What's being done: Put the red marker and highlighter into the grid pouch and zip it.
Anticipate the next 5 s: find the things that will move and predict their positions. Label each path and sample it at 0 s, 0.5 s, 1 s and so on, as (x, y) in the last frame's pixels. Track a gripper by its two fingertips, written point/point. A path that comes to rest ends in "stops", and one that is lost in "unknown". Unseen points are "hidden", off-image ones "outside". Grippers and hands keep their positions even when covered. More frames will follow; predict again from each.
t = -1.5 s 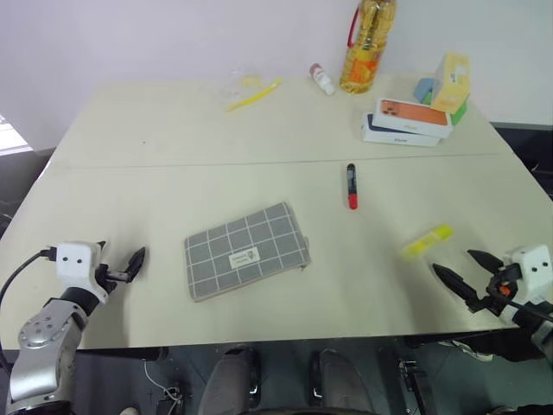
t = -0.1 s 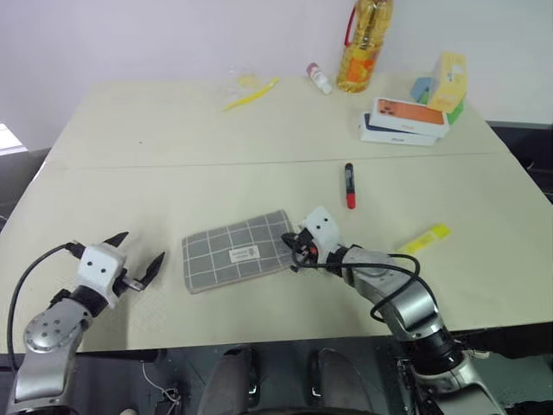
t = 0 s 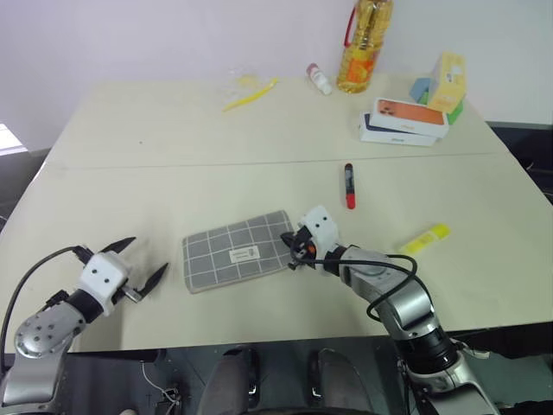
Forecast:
gray grid pouch: (241, 252) (244, 243) (246, 234) (259, 211) (268, 195) (278, 192) (300, 186) (296, 177) (266, 166) (263, 168) (267, 170)
red and black marker: (351, 186) (351, 186) (351, 186) (351, 186) (351, 186) (351, 186) (351, 186) (351, 186) (351, 186) (347, 185) (338, 183)
left gripper: (136, 237)/(168, 263) (178, 241)/(191, 260) (219, 245)/(213, 257) (226, 225)/(226, 233) (232, 216)/(236, 221) (246, 211)/(250, 216) (271, 207)/(274, 213) (267, 194)/(269, 201) (240, 184)/(245, 189) (237, 188)/(242, 193) (239, 190)/(243, 195)
right gripper: (283, 242)/(281, 235) (287, 237)/(285, 230) (291, 232)/(289, 225) (302, 207)/(315, 197) (301, 193)/(321, 181) (302, 194)/(310, 189) (287, 208)/(290, 205) (287, 215)/(301, 206) (319, 203)/(342, 192) (342, 192)/(355, 190) (339, 192)/(349, 188)

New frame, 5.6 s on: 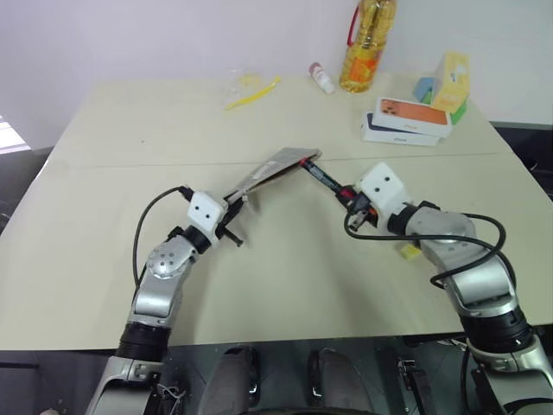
gray grid pouch: (272, 172) (285, 194) (295, 214) (296, 207) (298, 201) (301, 196) (291, 185) (290, 188) (296, 196) (305, 206) (303, 170)
red and black marker: (327, 180) (318, 204) (308, 225) (310, 215) (313, 209) (315, 203) (307, 186) hidden hidden hidden hidden
yellow highlighter: (427, 241) (427, 241) (427, 241) (427, 241) (428, 215) (429, 188) (373, 186) (340, 200) (332, 208) (319, 224) hidden
left gripper: (240, 192)/(245, 198) (253, 209)/(254, 216) (264, 225)/(262, 233) (270, 221)/(269, 229) (269, 214)/(269, 221) (268, 207)/(269, 214) (260, 197)/(262, 204) (259, 200)/(261, 207) (265, 207)/(266, 215) (278, 214)/(276, 222) (270, 183)/(274, 189)
right gripper: (336, 193)/(342, 186) (326, 211)/(330, 203) (320, 227)/(324, 212) (353, 202)/(385, 179) (381, 196)/(405, 181) (409, 190)/(425, 183) (374, 196)/(382, 188) (346, 210)/(351, 199) (339, 215)/(343, 202) (317, 223)/(320, 202) (282, 194)/(307, 160)

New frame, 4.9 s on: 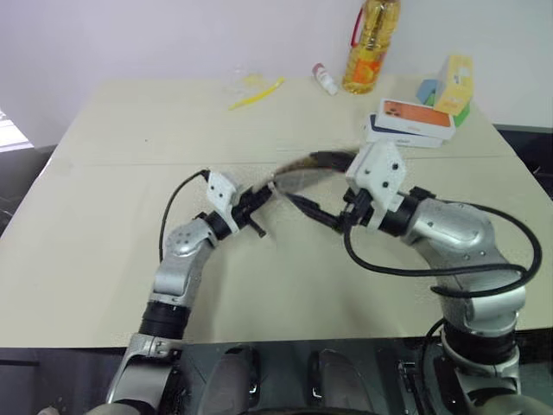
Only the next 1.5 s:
gray grid pouch: (302, 173) (306, 159) (308, 163) (303, 185)
left gripper: (269, 184)/(273, 190) (274, 178)/(278, 184) (274, 180)/(279, 185) (262, 194)/(268, 197)
right gripper: (283, 193)/(309, 155) (277, 199)/(297, 181) (301, 188)/(306, 185) (368, 188)/(372, 183)

